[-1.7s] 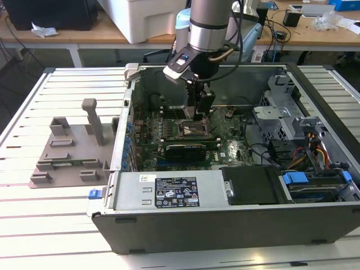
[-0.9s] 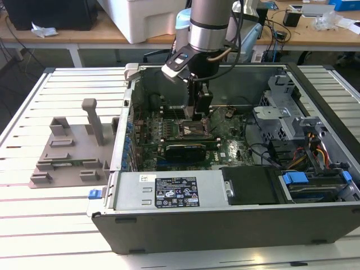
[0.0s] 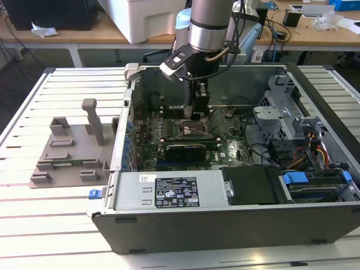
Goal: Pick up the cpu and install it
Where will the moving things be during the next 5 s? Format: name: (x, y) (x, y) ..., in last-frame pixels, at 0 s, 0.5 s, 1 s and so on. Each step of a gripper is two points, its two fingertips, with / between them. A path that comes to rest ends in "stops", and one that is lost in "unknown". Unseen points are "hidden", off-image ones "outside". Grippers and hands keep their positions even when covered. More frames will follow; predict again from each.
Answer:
square silver CPU: (193, 111) (195, 112) (197, 112) (197, 112) (195, 113) (194, 114) (194, 116) (193, 118) (192, 119) (192, 123) (192, 125)
gripper: (194, 119)/(192, 108) (198, 119)/(196, 108) (199, 119)/(197, 108) (199, 119)/(196, 108) (197, 119)/(195, 109) (196, 120)/(194, 109) (196, 121)/(194, 111) (195, 123)/(193, 112) (194, 126)/(192, 116) (193, 130)/(192, 119) (193, 132)/(192, 121)

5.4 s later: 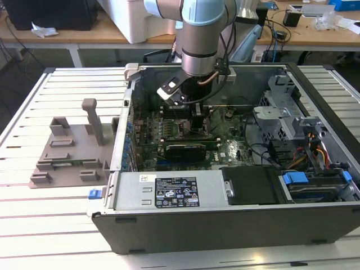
gripper: (193, 133)/(191, 122) (193, 134)/(191, 123) (193, 134)/(191, 123) (193, 134)/(191, 122) (194, 134)/(192, 121) (195, 133)/(193, 121) (195, 131)/(193, 118) (194, 128)/(193, 121) (190, 125)/(190, 125) (191, 128)/(191, 127) (197, 126)/(197, 126)

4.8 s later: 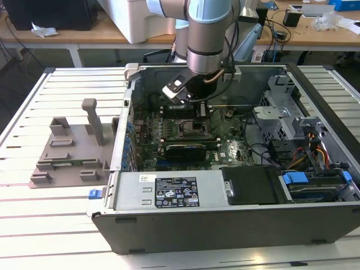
gripper: (196, 128)/(196, 127) (198, 120)/(198, 120) (198, 115)/(198, 115) (199, 112)/(199, 112) (199, 110)/(199, 110) (199, 109)/(199, 109) (199, 107)/(199, 106) (200, 103)/(200, 103) stops

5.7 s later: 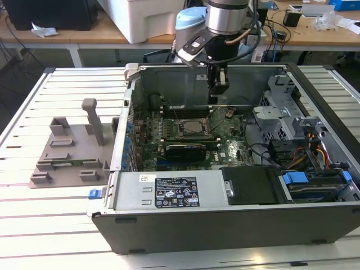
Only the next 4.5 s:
metal CPU socket retention frame: (217, 119) (217, 119) (217, 119) (217, 119) (217, 119) (216, 118) (216, 118) (212, 117) (210, 117) (208, 116)
gripper: (209, 103)/(209, 103) (218, 103)/(218, 103) (221, 104)/(221, 104) (225, 106)/(225, 106) (227, 108)/(227, 108) (227, 111)/(227, 111) (225, 112)/(225, 112) (223, 112)/(223, 112) (221, 112)/(221, 112) (218, 113)/(218, 112)

